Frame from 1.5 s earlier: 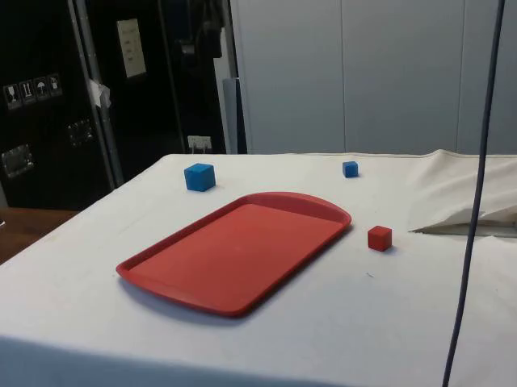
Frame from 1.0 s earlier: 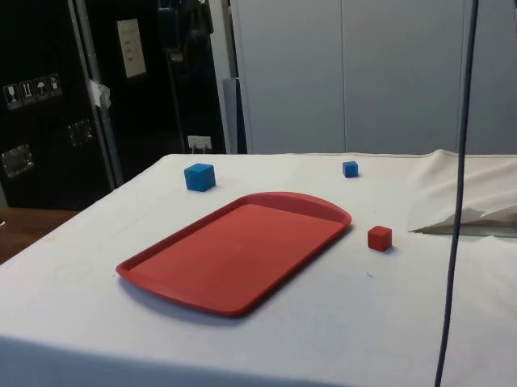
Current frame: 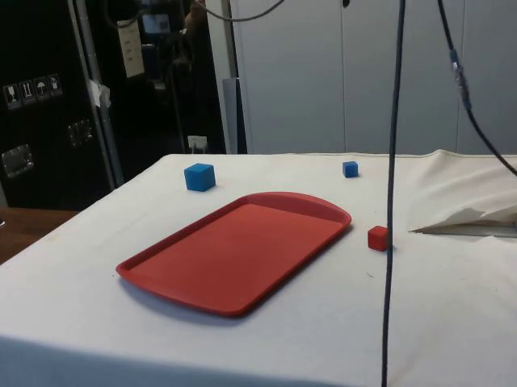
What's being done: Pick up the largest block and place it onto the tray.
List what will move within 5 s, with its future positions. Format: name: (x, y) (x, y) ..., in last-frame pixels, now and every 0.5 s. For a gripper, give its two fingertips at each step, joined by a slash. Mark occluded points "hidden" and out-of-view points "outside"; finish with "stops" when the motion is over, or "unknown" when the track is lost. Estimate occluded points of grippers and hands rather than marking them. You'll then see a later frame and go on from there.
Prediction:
black two-finger gripper: (162, 102)/(186, 89) (166, 112)/(189, 98) (170, 122)/(192, 107) (177, 133)/(198, 117) (181, 144)/(202, 128) (183, 154)/(204, 137) (187, 163)/(206, 146) (189, 171)/(207, 155) (190, 178)/(206, 162) (193, 182)/(204, 169) (194, 183)/(204, 170)

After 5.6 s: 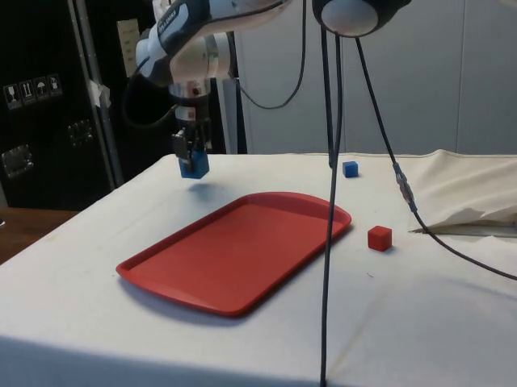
large blue cube: (194, 164) (190, 146) (190, 137) (191, 130) (192, 123) (193, 126) (193, 129) (188, 117) (187, 111) (185, 110) (183, 110)
black two-finger gripper: (189, 171)/(200, 159) (184, 153)/(196, 141) (184, 144)/(196, 132) (185, 136)/(197, 125) (187, 129)/(198, 119) (187, 132)/(198, 121) (187, 135)/(199, 124) (182, 123)/(194, 113) (180, 117)/(192, 107) (178, 116)/(191, 105) (176, 115)/(189, 105)

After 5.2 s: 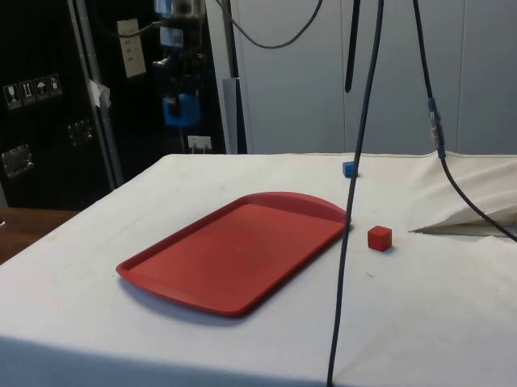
large blue cube: (182, 110) (184, 113) (186, 116) (188, 119) (190, 133) (193, 150) (194, 165) (189, 172) (182, 182) (178, 189) (184, 193)
black two-finger gripper: (174, 115)/(188, 105) (177, 119)/(190, 108) (179, 122)/(192, 111) (182, 125)/(194, 114) (184, 140)/(196, 128) (186, 157)/(198, 144) (187, 173)/(200, 158) (182, 180)/(195, 166) (174, 190)/(188, 175) (170, 198)/(184, 182) (177, 202)/(191, 185)

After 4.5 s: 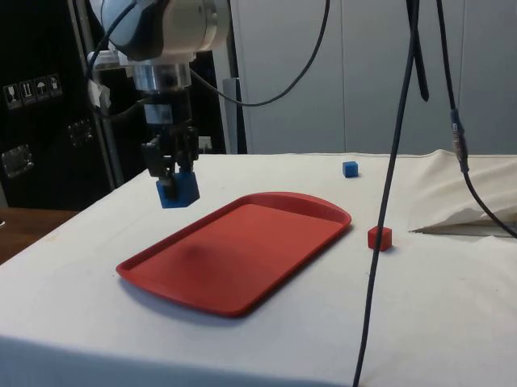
large blue cube: (178, 189) (184, 193) (194, 198) (205, 202) (221, 207) (239, 212) (245, 220) (244, 225) stops
black two-finger gripper: (170, 198)/(184, 182) (177, 202)/(191, 185) (187, 206)/(200, 189) (200, 210)/(210, 194) (216, 216)/(226, 199) (234, 222)/(243, 204) (240, 230)/(249, 212) (238, 233)/(249, 215) (235, 233)/(252, 211) (226, 221)/(247, 201) (214, 204)/(236, 187)

